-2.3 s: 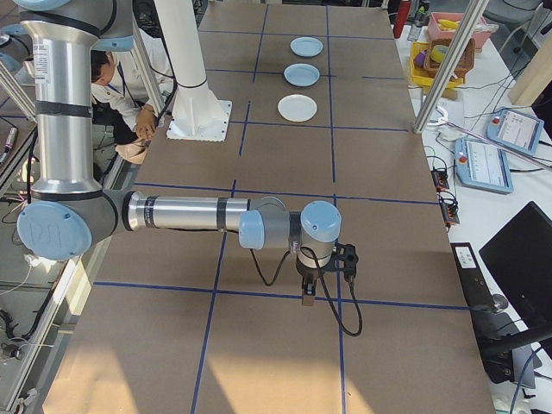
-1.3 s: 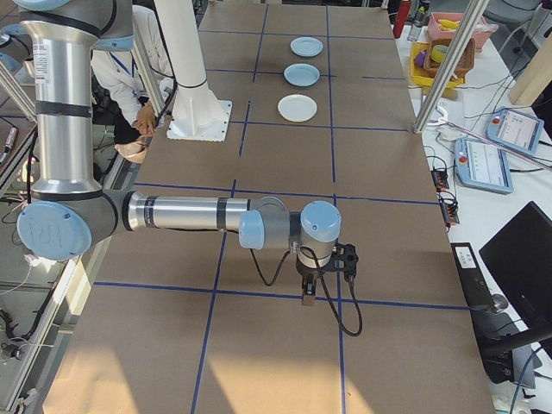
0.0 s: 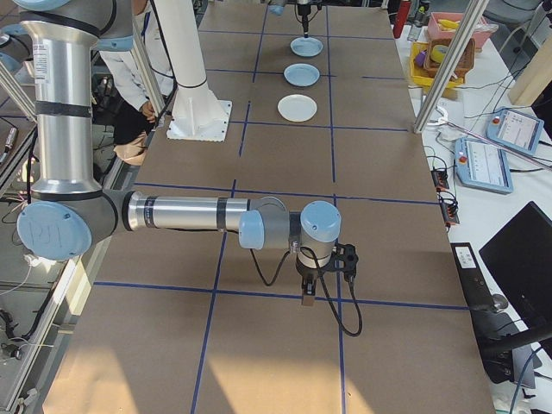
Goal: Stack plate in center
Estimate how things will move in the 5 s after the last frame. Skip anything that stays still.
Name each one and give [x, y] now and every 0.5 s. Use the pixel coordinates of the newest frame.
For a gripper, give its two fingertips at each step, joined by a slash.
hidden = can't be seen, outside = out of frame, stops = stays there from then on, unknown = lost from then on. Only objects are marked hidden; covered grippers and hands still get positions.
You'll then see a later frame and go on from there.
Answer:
light blue plate: [306, 47] [305, 48] [304, 48] [303, 51] [304, 57] [305, 63] [304, 69] [302, 73] stops
left gripper: [306, 38]/[306, 35] [305, 39]/[305, 37] [304, 41]/[304, 39] [303, 43]/[303, 41] [303, 49]/[302, 47] [302, 54]/[302, 52] [301, 58]/[300, 56] [299, 62]/[298, 59] [297, 77]/[293, 73] [294, 92]/[289, 88] [291, 98]/[288, 95]

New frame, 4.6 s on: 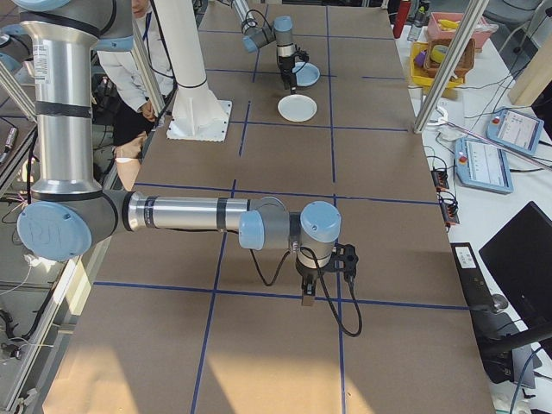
white plate: [298, 108] [298, 108] [297, 100] [296, 88] [295, 76] [300, 67] [301, 68] stops
left gripper: [293, 94]/[288, 90] [290, 99]/[287, 96] [290, 92]/[288, 90] [292, 79]/[290, 77] [293, 66]/[292, 63] [299, 59]/[299, 56] [302, 54]/[302, 52] [305, 50]/[305, 47] [307, 43]/[307, 41] [307, 25]/[307, 23] [307, 13]/[307, 10]

